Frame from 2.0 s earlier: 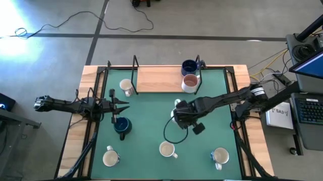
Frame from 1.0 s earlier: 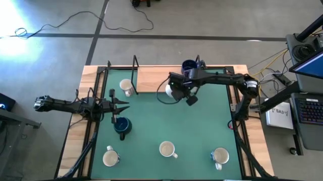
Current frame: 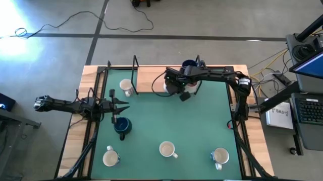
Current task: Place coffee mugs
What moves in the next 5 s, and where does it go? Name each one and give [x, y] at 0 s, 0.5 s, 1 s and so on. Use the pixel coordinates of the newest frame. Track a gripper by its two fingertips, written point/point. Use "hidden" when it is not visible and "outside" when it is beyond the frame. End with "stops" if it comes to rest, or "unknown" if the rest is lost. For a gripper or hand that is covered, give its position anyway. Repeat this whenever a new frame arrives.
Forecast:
white mug with green interior: [171, 85] [170, 84] [169, 84] [169, 83] [169, 83] [170, 82] [172, 77] [173, 74] stops
robot's right gripper: [172, 90]/[172, 89] [170, 87]/[169, 85] [168, 90]/[168, 87] [168, 89]/[168, 86] [168, 87]/[168, 85] [168, 86]/[168, 85] [171, 79]/[171, 79] [170, 74]/[170, 73] stops

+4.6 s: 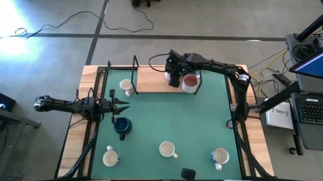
robot's left gripper: [130, 103]/[130, 106] [130, 103]/[130, 106] [130, 103]/[130, 106] [130, 103]/[130, 106] [130, 103]/[130, 106] [130, 103]/[130, 106] [130, 103]/[130, 106] [128, 102]/[129, 104] [122, 97]/[123, 99] [122, 94]/[123, 97] [133, 95]/[134, 97]
robot's right gripper: [169, 76]/[170, 73] [170, 76]/[170, 74] [171, 73]/[171, 71] [171, 71]/[171, 70] [172, 72]/[173, 70] [175, 74]/[175, 72] [177, 80]/[177, 78] [179, 89]/[179, 87] [180, 90]/[180, 88] [183, 92]/[183, 89] [185, 93]/[185, 91]

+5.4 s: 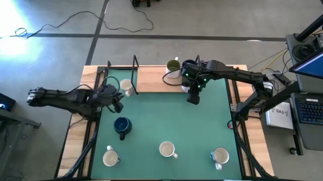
white mug with red pattern: [127, 87] [127, 87] [127, 87] [127, 87] [127, 88] [129, 92] [133, 99] [144, 102] hidden hidden hidden
robot's left gripper: [122, 93]/[124, 95] [123, 92]/[125, 94] [126, 91]/[128, 93] [128, 92]/[130, 95] [127, 89]/[129, 91] [128, 93]/[129, 94] [134, 103]/[134, 103] [144, 107]/[144, 108] [149, 110]/[149, 110] [147, 109]/[147, 110] [150, 108]/[150, 111]
robot's right gripper: [187, 96]/[187, 94] [190, 95]/[190, 93] [194, 96]/[195, 94] [194, 94]/[195, 92] [195, 98]/[196, 96] stops

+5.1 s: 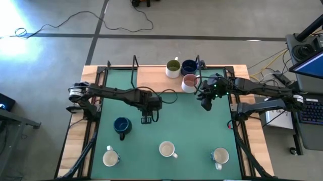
white mug with red pattern: hidden hidden hidden hidden hidden hidden [151, 111] [151, 111] [152, 108] hidden [154, 89]
robot's left gripper: [151, 109]/[151, 112] [154, 110]/[156, 112] [155, 113]/[155, 113] [152, 115]/[152, 115] [151, 115]/[151, 115] [152, 113]/[150, 117] [159, 111]/[161, 115] [158, 111]/[161, 115] [159, 114]/[160, 114] [159, 108]/[159, 108] [154, 93]/[154, 93]

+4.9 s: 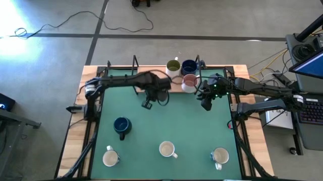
white mug with red pattern: [155, 92] [150, 77] [147, 72] [144, 69] stops
robot's left gripper: [155, 97]/[155, 97] [150, 82]/[150, 82] [148, 75]/[147, 76] [143, 71]/[143, 71] [143, 71]/[143, 71] [143, 71]/[143, 72] [145, 71]/[145, 73] [146, 69]/[146, 72] [148, 86]/[148, 88] [140, 113]/[141, 116] [132, 124]/[134, 125]

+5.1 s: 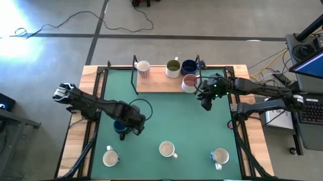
dark teal mug: [123, 127] [123, 127] [123, 127] [130, 123] [141, 122] [148, 121] stops
robot's left gripper: [131, 124]/[133, 125] [128, 123]/[132, 125] [128, 123]/[132, 126] [134, 125]/[135, 125] [144, 123]/[144, 123] [143, 124]/[143, 124] [140, 122]/[140, 123] [146, 119]/[144, 122] [152, 123]/[151, 127] [152, 121]/[152, 126] [150, 120]/[151, 124]

